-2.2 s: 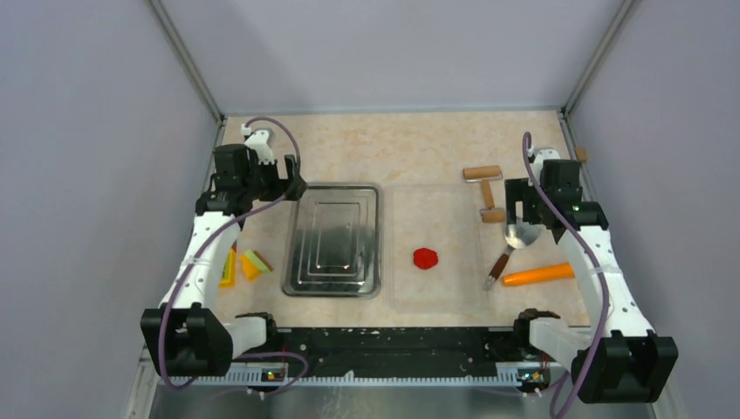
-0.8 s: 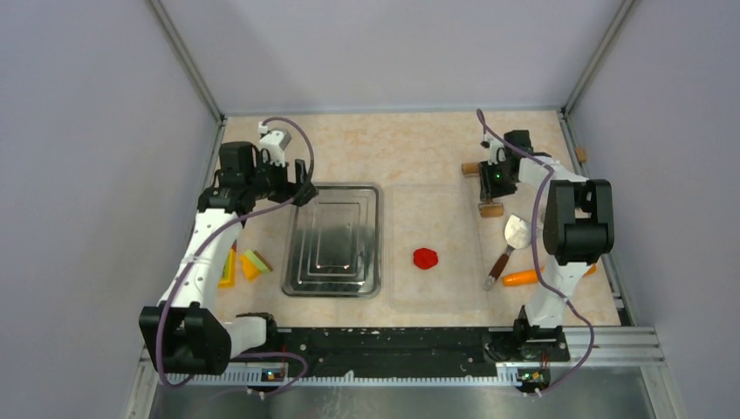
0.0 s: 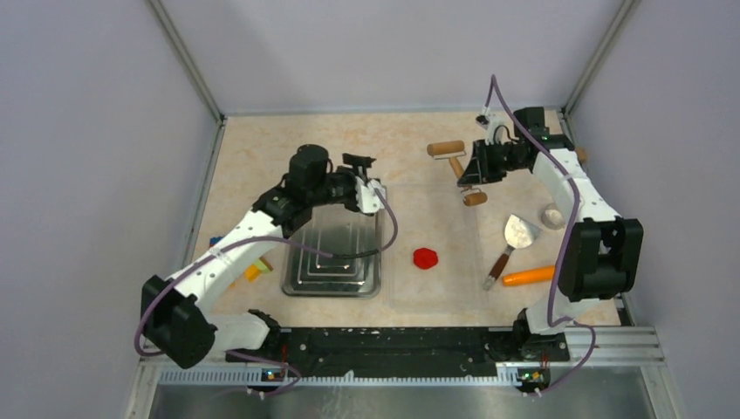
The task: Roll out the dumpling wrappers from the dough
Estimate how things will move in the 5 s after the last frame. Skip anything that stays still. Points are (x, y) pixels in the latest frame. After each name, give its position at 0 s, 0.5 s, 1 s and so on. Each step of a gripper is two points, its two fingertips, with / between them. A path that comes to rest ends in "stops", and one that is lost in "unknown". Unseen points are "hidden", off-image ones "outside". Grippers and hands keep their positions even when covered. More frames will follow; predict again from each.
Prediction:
wooden double-ended roller: (457, 169) (428, 184) (421, 191) (418, 198) (413, 206) (413, 211) (418, 215) (434, 219) (445, 219) (442, 238) (445, 247)
robot's left gripper: (376, 162)/(378, 191) (413, 173)/(406, 193) (420, 184)/(417, 191) (410, 197)/(409, 202) (408, 207)/(408, 213) (409, 214)/(408, 220) (412, 208)/(411, 221) (417, 184)/(430, 215) (415, 189)/(422, 205) (450, 233)/(450, 244) (458, 245)/(458, 252)
robot's right gripper: (460, 183)/(464, 182) (429, 199)/(432, 199) (421, 202)/(424, 202) (433, 187)/(441, 186) (434, 211)/(437, 192) (430, 214)/(432, 203) (427, 210)/(430, 203) (439, 205)/(444, 207) (457, 216)/(462, 219) (455, 234)/(460, 237) (461, 242)/(467, 244)

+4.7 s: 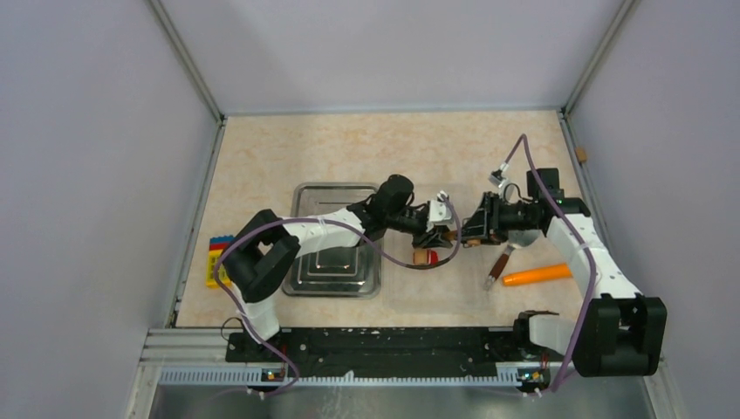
wooden double-ended roller: (442, 242) (447, 251) (443, 256) (432, 243) (444, 244) (451, 245) (458, 243) (464, 240) (472, 236) (482, 233) (483, 221)
red dough: (425, 258) (425, 258) (425, 258) (427, 258) (428, 258) (428, 258) (431, 255) (437, 250) (445, 246) stops
clear plastic mat: (435, 248) (435, 248) (435, 248) (436, 248) (436, 248) (436, 248) (437, 245) (443, 241) (448, 238) stops
robot's left gripper: (452, 237)/(452, 244) (460, 248)/(460, 255) (449, 254)/(449, 260) (437, 244)/(438, 250) (451, 236)/(453, 242) (459, 242)/(460, 248) (466, 239)/(468, 246) (474, 235)/(475, 241) (482, 231)/(484, 237) (493, 228)/(494, 235) (490, 218)/(491, 224)
robot's right gripper: (456, 236)/(461, 239) (463, 245)/(470, 248) (459, 254)/(466, 256) (447, 239)/(454, 241) (457, 226)/(464, 228) (464, 234)/(473, 235) (471, 232)/(480, 232) (477, 227)/(487, 228) (484, 224)/(494, 224) (492, 220)/(502, 220) (485, 207)/(494, 208)

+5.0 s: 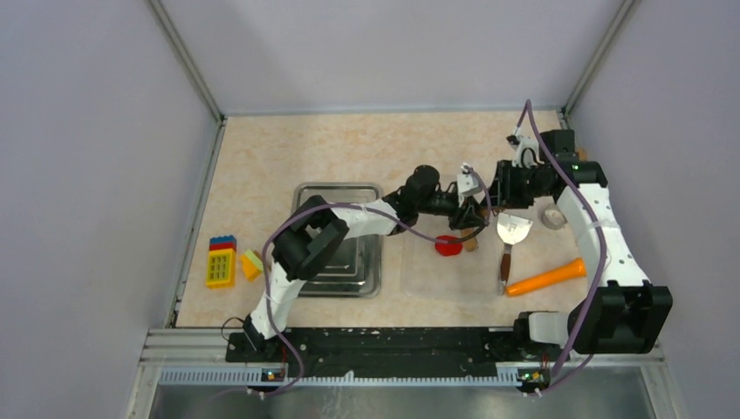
wooden double-ended roller: (483, 220) (472, 218) (463, 225) (452, 228) (456, 219) (457, 222) (451, 233) (444, 232) (450, 219) (449, 232) (444, 235)
red dough: (449, 245) (449, 245) (441, 248) (432, 251) (442, 244) stops
robot's left gripper: (487, 215)/(488, 222) (470, 216)/(471, 222) (464, 228)/(465, 234) (455, 228)/(456, 233) (456, 218)/(458, 223) (457, 226)/(458, 231) (456, 233)/(457, 239) (446, 238)/(447, 243) (464, 214)/(465, 219) (461, 230)/(462, 235) (448, 237)/(449, 242)
robot's right gripper: (483, 205)/(492, 206) (473, 206)/(481, 207) (472, 220)/(480, 220) (463, 219)/(471, 219) (460, 206)/(468, 205) (461, 214)/(470, 212) (465, 223)/(474, 222) (460, 230)/(468, 228) (474, 203)/(482, 201) (474, 220)/(482, 219) (463, 229)/(472, 227)

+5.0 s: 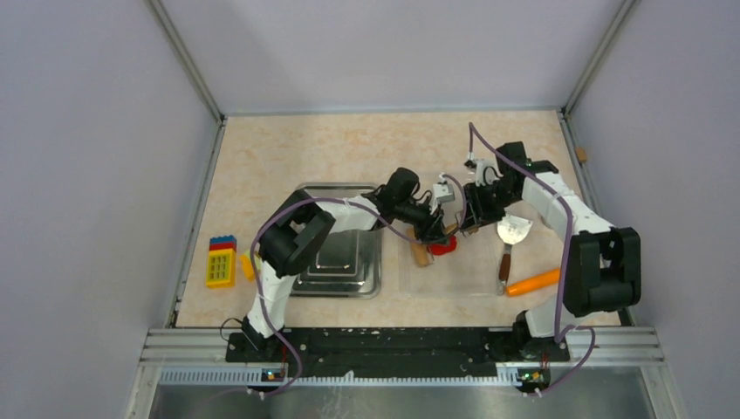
wooden double-ended roller: (444, 235) (462, 224) (467, 224) (466, 227) (465, 228) (465, 229) (463, 231) (462, 231) (455, 236) (449, 231) (456, 223)
robot's left gripper: (448, 237)/(449, 242) (469, 215)/(470, 220) (470, 228)/(470, 233) (470, 226)/(470, 231) (468, 229)/(468, 235) (468, 232)/(468, 238) (467, 234)/(467, 240) (467, 235)/(467, 240) (458, 237)/(458, 242) (448, 234)/(449, 239) (460, 218)/(461, 223)
robot's right gripper: (463, 228)/(472, 227) (478, 203)/(487, 202) (475, 216)/(484, 215) (470, 220)/(478, 220) (465, 220)/(478, 220) (464, 220)/(477, 220) (465, 224)/(477, 225) (469, 227)/(477, 227) (461, 230)/(469, 231) (450, 225)/(458, 226) (457, 205)/(465, 206)

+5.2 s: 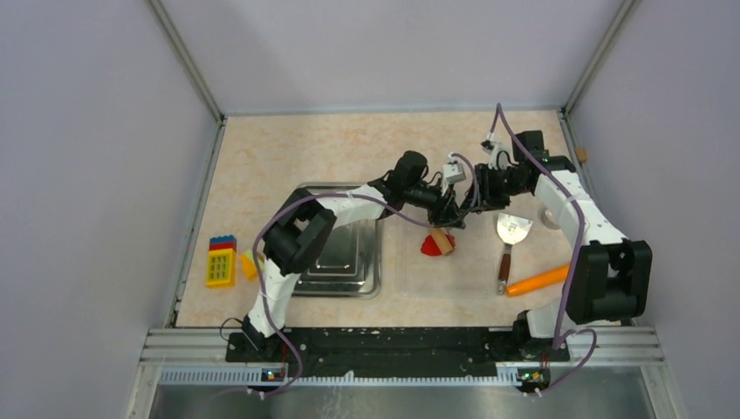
wooden double-ended roller: (459, 220) (456, 223) (451, 225) (445, 227) (450, 222) (456, 219) (460, 216) (464, 215) (475, 213) (468, 215) (455, 219)
robot's left gripper: (464, 220)/(465, 225) (458, 226)/(459, 230) (453, 225)/(454, 230) (444, 227)/(445, 233) (453, 216)/(454, 222) (456, 221)/(457, 226) (460, 217)/(462, 223) (465, 216)/(467, 221) (477, 210)/(478, 216) (477, 204)/(478, 210) (447, 218)/(449, 224)
robot's right gripper: (462, 209)/(470, 210) (458, 216)/(466, 216) (452, 217)/(460, 217) (443, 220)/(450, 220) (452, 209)/(460, 208) (454, 213)/(462, 213) (459, 210)/(467, 210) (460, 208)/(469, 207) (471, 203)/(480, 202) (471, 196)/(479, 194) (444, 211)/(452, 208)

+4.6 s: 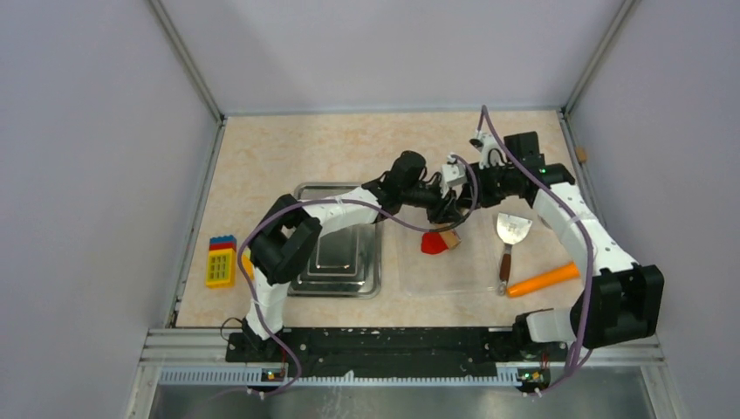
wooden double-ended roller: (464, 216) (452, 220) (452, 221) (451, 218) (450, 217) (454, 222) (458, 223) (468, 220) (481, 215) (466, 223) (448, 232)
robot's left gripper: (463, 212)/(464, 218) (447, 217)/(448, 223) (447, 220)/(448, 226) (439, 225)/(441, 231) (448, 214)/(449, 220) (449, 222)/(451, 227) (457, 225)/(458, 231) (466, 221)/(466, 227) (482, 211)/(482, 217) (455, 221)/(456, 228) (447, 232)/(448, 238)
robot's right gripper: (458, 204)/(466, 202) (444, 210)/(451, 208) (443, 212)/(450, 210) (436, 216)/(443, 214) (442, 206)/(450, 203) (445, 212)/(453, 210) (453, 216)/(461, 214) (460, 212)/(468, 209) (475, 204)/(484, 201) (455, 216)/(463, 214) (449, 228)/(456, 227)

